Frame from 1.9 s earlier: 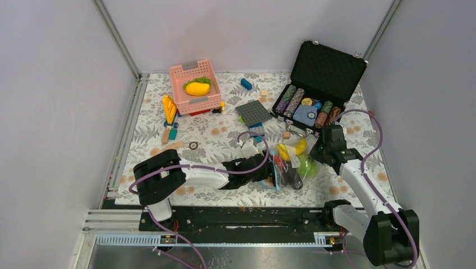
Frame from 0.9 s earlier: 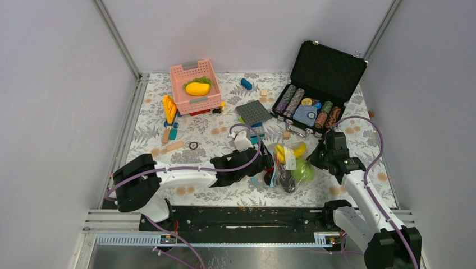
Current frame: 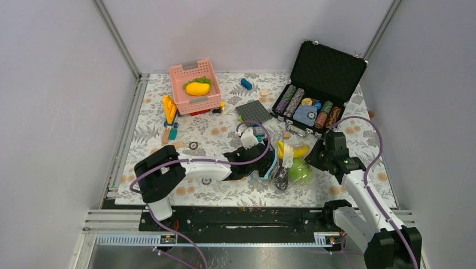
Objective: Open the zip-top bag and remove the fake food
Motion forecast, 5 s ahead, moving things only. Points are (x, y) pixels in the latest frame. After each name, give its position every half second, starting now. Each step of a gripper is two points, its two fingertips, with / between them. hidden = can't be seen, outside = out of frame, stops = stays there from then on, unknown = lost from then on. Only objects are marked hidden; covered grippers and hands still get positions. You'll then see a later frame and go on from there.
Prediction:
red tomato: (267, 159) (266, 160) (266, 160) (265, 161) (264, 162) (257, 167) (236, 136) (209, 86) (203, 91) stops
dark round fruit: (264, 172) (264, 173) (264, 175) (263, 177) (265, 178) (272, 177) (276, 178) stops
yellow banana bunch: (292, 151) (292, 152) (291, 156) (288, 161) (289, 163) (294, 163) stops
purple eggplant: (282, 175) (283, 175) (284, 177) (281, 180) (282, 181) (287, 180) (290, 180) stops
green cabbage: (300, 172) (301, 174) (302, 175) (302, 177) (304, 179) (307, 179) stops
robot's left gripper: (260, 160)/(276, 155) (261, 161)/(277, 155) (260, 161)/(277, 156) (257, 163)/(275, 159) (257, 162)/(273, 159) (256, 172)/(271, 173) (214, 143)/(229, 138) (200, 88)/(215, 82) (194, 93)/(208, 87) (193, 96)/(211, 88) (187, 95)/(200, 83)
robot's right gripper: (305, 159)/(310, 161) (301, 140)/(316, 148) (297, 147)/(305, 152) (288, 151)/(293, 153) (291, 153)/(297, 155) (301, 149)/(307, 152) stops

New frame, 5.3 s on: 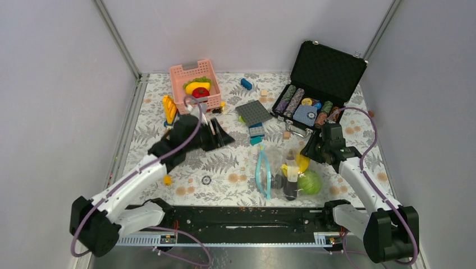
clear zip-top bag: (289, 172) (289, 173) (290, 175) (292, 178) (295, 181) (296, 183) (293, 183) (288, 182) stops
dark round fruit: (276, 181) (276, 183) (276, 186) (276, 189) (276, 191) (275, 192) (274, 192) hidden hidden hidden hidden
robot's left gripper: (224, 142)/(233, 139) (253, 181)/(258, 181) (268, 178)/(273, 177) (268, 181)/(280, 180) (269, 190)/(282, 191) (266, 195)/(282, 199) (261, 190)/(274, 193) (215, 138)/(230, 138) (196, 92)/(210, 89) (186, 85)/(199, 82) (184, 96)/(201, 92)

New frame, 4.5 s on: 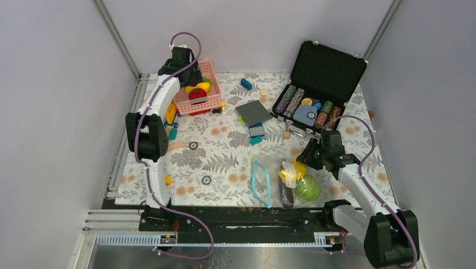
pink plastic basket: (195, 87) (195, 87) (197, 90) (204, 100) (207, 114) (202, 127) (207, 145) (213, 162) (211, 160) (206, 150) (203, 144)
red tomato: (198, 95) (198, 95) (198, 95) hidden (205, 125) hidden hidden hidden hidden hidden hidden
dark round fruit: hidden hidden hidden hidden hidden (192, 108) (193, 130) (204, 143) (207, 140) (204, 131) (202, 125)
yellow mango: (198, 88) (198, 88) (198, 88) hidden (206, 111) hidden hidden (219, 170) (211, 159) (204, 149) (201, 146)
green grapes: (199, 82) (199, 82) (201, 84) (209, 94) (213, 109) (207, 121) (211, 139) (219, 155) (216, 152) (211, 143) (208, 138)
red and white toy block: (199, 109) (199, 109) (200, 112) (201, 115) hidden hidden hidden (199, 129) (199, 125) (199, 119) (200, 115)
poker chip: (206, 180) (206, 180) (206, 180) (206, 180) (206, 180) (206, 180) (207, 188) (207, 204) (207, 210) stops
robot's left gripper: (186, 84)/(199, 81) (184, 95)/(201, 91) (188, 102)/(202, 99) (198, 112)/(214, 113) (197, 135)/(213, 135) (205, 156)/(221, 157) (211, 173)/(227, 174) (218, 190)/(234, 191) (215, 190)/(232, 189) (200, 162)/(217, 159) (205, 155)/(222, 151)

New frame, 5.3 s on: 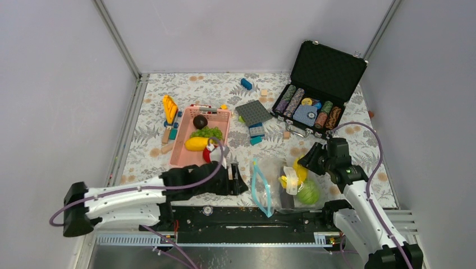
clear zip-top bag: (287, 186) (287, 184) (287, 183) (287, 181) (287, 182) (285, 184) (283, 183) (282, 183) (278, 183) (273, 182) (275, 177)
yellow banana bunch: (295, 175) (290, 174) (285, 172) (281, 171) (282, 169) (280, 169) (280, 169) (280, 169) (278, 168) (266, 175) (253, 176)
purple eggplant: (286, 195) (285, 194) (283, 192) (281, 191) (281, 192) (280, 194) (276, 193) (274, 192) (270, 191) (264, 191) (268, 182)
green cabbage: (308, 192) (305, 191) (302, 190) (300, 188) (299, 190) (297, 191) (295, 191) (295, 191) (292, 191) (285, 191) (286, 187)
robot's left gripper: (233, 187)/(247, 187) (250, 190)/(263, 190) (249, 189)/(263, 189) (256, 190)/(271, 190) (261, 187)/(276, 186) (260, 184)/(276, 183) (261, 178)/(275, 176) (267, 176)/(272, 176) (267, 175)/(269, 175) (256, 178)/(257, 179) (245, 181)/(247, 182)
robot's right gripper: (299, 161)/(304, 164) (297, 155)/(303, 158) (292, 159)/(299, 162) (296, 160)/(311, 166) (299, 169)/(301, 170) (293, 169)/(293, 169) (289, 170)/(289, 170) (289, 169)/(289, 169) (289, 168)/(289, 168) (295, 165)/(295, 165) (299, 164)/(299, 164)

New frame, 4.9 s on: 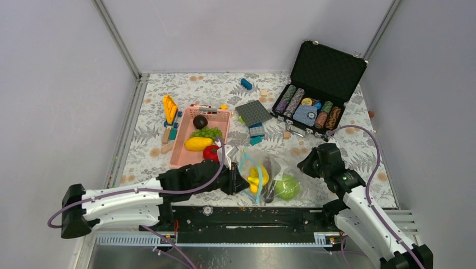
yellow banana bunch: (257, 178) (233, 166) (218, 161) (204, 157) (195, 156) (193, 157) hidden (192, 156) stops
robot's left gripper: (248, 183)/(249, 184) (221, 174)/(223, 174) (187, 156)/(189, 156) (194, 153)/(196, 153) (197, 155)/(199, 155) (195, 160)/(203, 160) (213, 156)/(216, 156) (246, 182)/(247, 182) (268, 183)/(270, 183) (267, 182)/(275, 182) (263, 183)/(272, 183)

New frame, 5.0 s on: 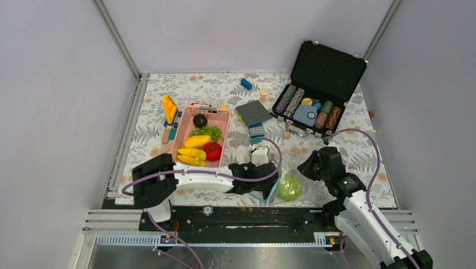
purple eggplant: (269, 184) (268, 184) (257, 180) (242, 186) (200, 156) (193, 139) hidden hidden hidden hidden (184, 135)
green cabbage: (289, 188) (289, 188) (289, 187) (288, 186) (288, 186) (288, 186) (288, 186) (287, 186) (287, 185) (287, 181) (287, 178)
robot's left gripper: (263, 183)/(273, 184) (262, 185)/(272, 186) (252, 180)/(262, 183) (232, 190)/(240, 197) (195, 161)/(205, 162) (193, 141)/(204, 141) (181, 140)/(191, 143) (174, 134)/(190, 137) (225, 164)/(230, 164) (249, 177)/(252, 176) (264, 184)/(267, 184)
robot's right gripper: (298, 167)/(298, 167) (298, 167)/(298, 167) (302, 167)/(302, 167) (302, 167)/(302, 167) (302, 167)/(302, 167) (303, 168)/(303, 168) (303, 169)/(303, 169) (303, 168)/(303, 168) (300, 165)/(300, 165) (298, 156)/(298, 156) (297, 156)/(297, 156)

